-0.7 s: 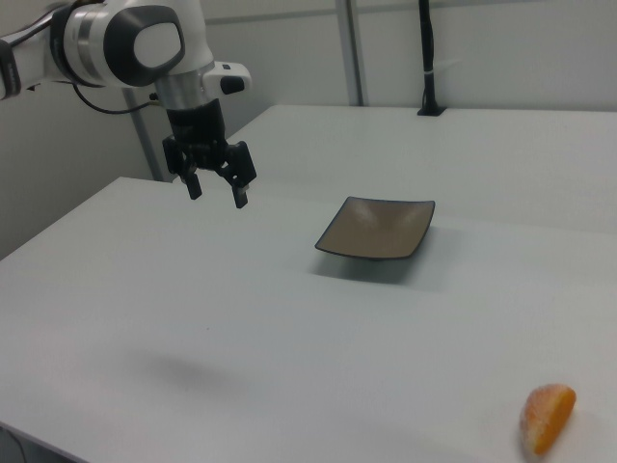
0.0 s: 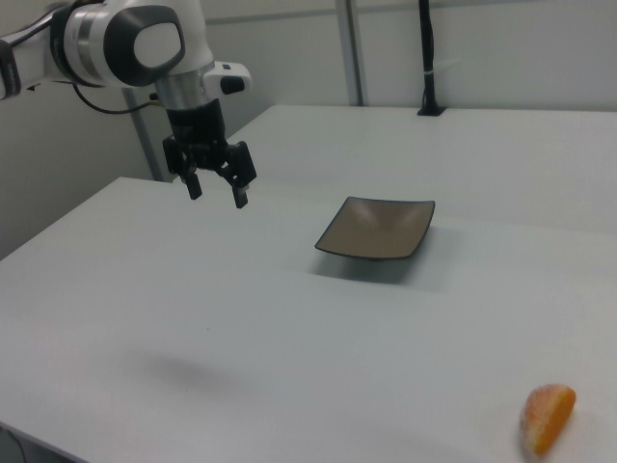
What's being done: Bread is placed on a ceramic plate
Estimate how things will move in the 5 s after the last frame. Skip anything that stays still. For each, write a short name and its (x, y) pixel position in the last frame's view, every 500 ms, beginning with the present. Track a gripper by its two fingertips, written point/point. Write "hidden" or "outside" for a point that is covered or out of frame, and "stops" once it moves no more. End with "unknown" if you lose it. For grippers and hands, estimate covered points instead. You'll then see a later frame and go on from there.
orange bread roll: (547, 419) (547, 419) (547, 419) (547, 419) (547, 419) (547, 419) (547, 418) (548, 418) (541, 401) (515, 343) (490, 286)
gripper: (242, 205)/(201, 198) (272, 206)/(230, 197) (358, 216)/(316, 208) (437, 245)/(390, 245) (509, 317)/(459, 320) (559, 374)/(506, 377) (565, 399)/(512, 404) (564, 400)/(542, 402) (557, 399)/(546, 400) (556, 377)/(547, 378) (511, 287)/(504, 289)

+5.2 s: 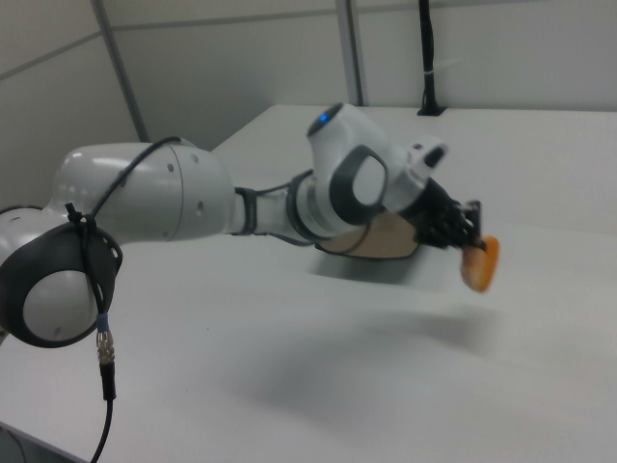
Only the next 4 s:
orange bread roll: (480, 263) (426, 226) (393, 208) (393, 219) (390, 228) (378, 228) stops
gripper: (486, 253)/(480, 256) (419, 202)/(413, 205) (401, 192)/(382, 205) (401, 182)/(369, 204) (405, 193)/(371, 211) (380, 205)/(342, 212) (316, 209)/(276, 208) (264, 202)/(223, 197) (237, 214)/(197, 206)

